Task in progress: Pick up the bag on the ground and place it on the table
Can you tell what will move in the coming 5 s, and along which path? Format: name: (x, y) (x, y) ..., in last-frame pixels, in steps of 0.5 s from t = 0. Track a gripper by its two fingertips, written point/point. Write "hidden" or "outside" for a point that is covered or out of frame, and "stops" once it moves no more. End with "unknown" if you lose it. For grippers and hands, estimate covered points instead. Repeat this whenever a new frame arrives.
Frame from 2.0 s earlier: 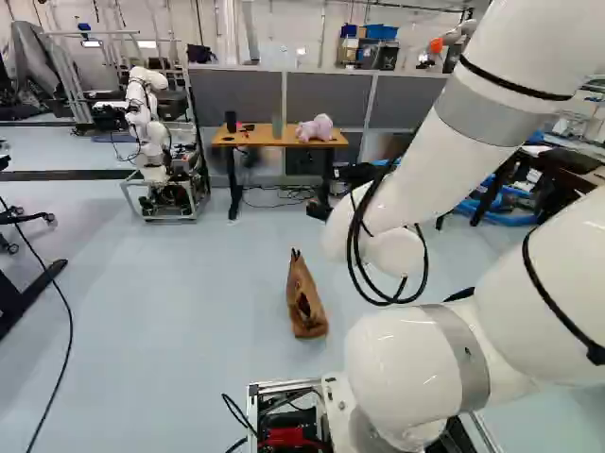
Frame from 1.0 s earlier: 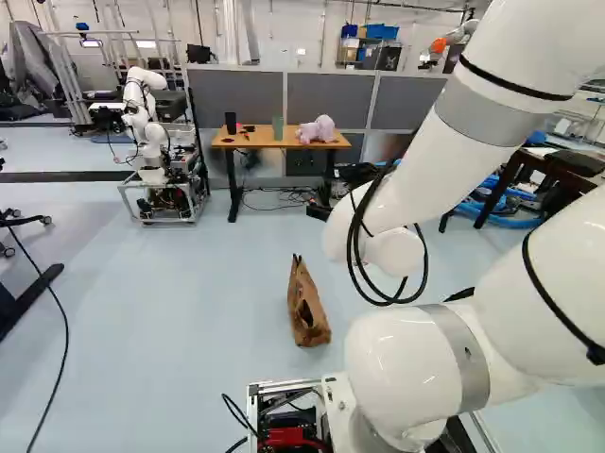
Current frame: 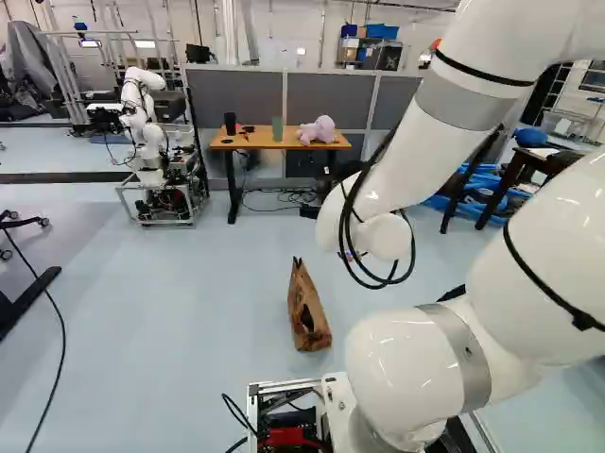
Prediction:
robot's right gripper: (307, 208)/(346, 206) (297, 217)/(334, 214) (294, 228)/(330, 224) (294, 239)/(328, 235) (292, 248)/(325, 244) (294, 263)/(326, 258) (294, 271)/(326, 266) (293, 276)/(325, 271) (293, 280)/(323, 275) (292, 284)/(322, 279) (291, 287)/(320, 282)

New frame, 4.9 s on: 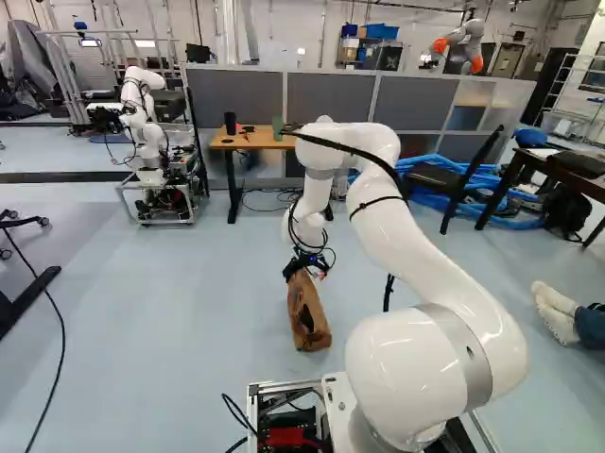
brown paper bag: (308, 308) (308, 308) (308, 308) (308, 308) (308, 308) (307, 310) (302, 312) (300, 310) (300, 306) (300, 301) (300, 296)
robot's right gripper: (291, 286)/(320, 281) (290, 288)/(318, 283) (289, 291)/(316, 286) (288, 294)/(314, 289) (287, 299)/(314, 294) (290, 303)/(311, 299) (300, 303)/(301, 303) (300, 300)/(301, 300) (300, 295)/(301, 295) (301, 290)/(301, 290) (301, 285)/(302, 285)

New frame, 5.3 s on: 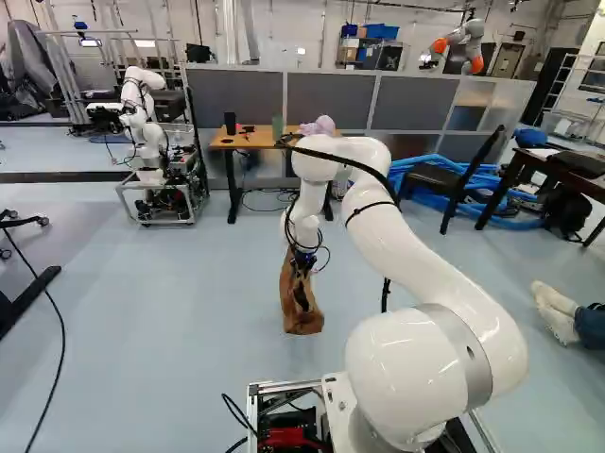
brown paper bag: (300, 293) (300, 287) (300, 280) (299, 269) (299, 262) (300, 256) (301, 251) (302, 244) (302, 233) (302, 222) (302, 215)
robot's right gripper: (301, 282)/(302, 282) (301, 277)/(302, 277) (302, 270)/(302, 270) (301, 259)/(302, 259) (301, 251)/(302, 251) (302, 246)/(303, 246) (303, 240)/(304, 240) (304, 234)/(305, 234) (304, 223)/(305, 223) (303, 213)/(304, 213) (303, 206)/(304, 206)

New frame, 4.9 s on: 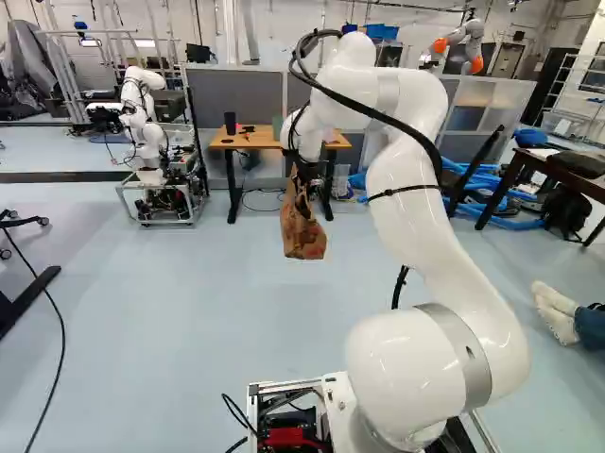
brown paper bag: (302, 216) (303, 210) (304, 207) (307, 202) (309, 197) (310, 190) (312, 183) (313, 174) (316, 167) (319, 159) (323, 150)
robot's right gripper: (303, 207)/(304, 207) (304, 202)/(305, 202) (306, 197)/(307, 197) (307, 191)/(308, 191) (308, 185)/(309, 185) (310, 178)/(311, 178) (311, 171)/(312, 170) (312, 162)/(314, 162) (315, 155)/(316, 155) (317, 148)/(319, 148) (320, 140)/(321, 140)

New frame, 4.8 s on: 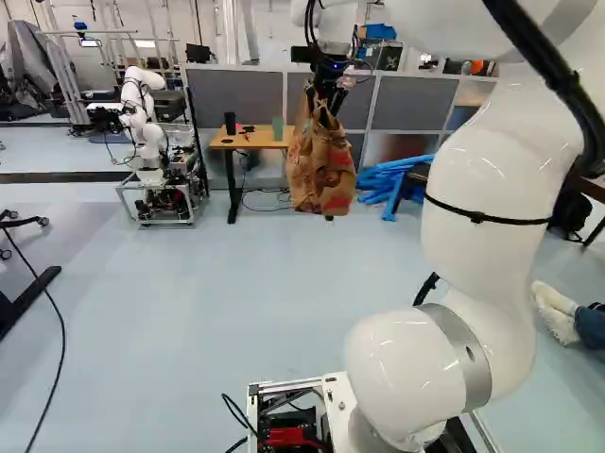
brown paper bag: (321, 154) (324, 145) (328, 136) (333, 123) (338, 111) (343, 96) (344, 92) stops
robot's right gripper: (319, 143)/(320, 143) (322, 134)/(323, 134) (325, 125)/(327, 125) (329, 114)/(330, 114) (333, 102)/(334, 102) (337, 88)/(339, 88) stops

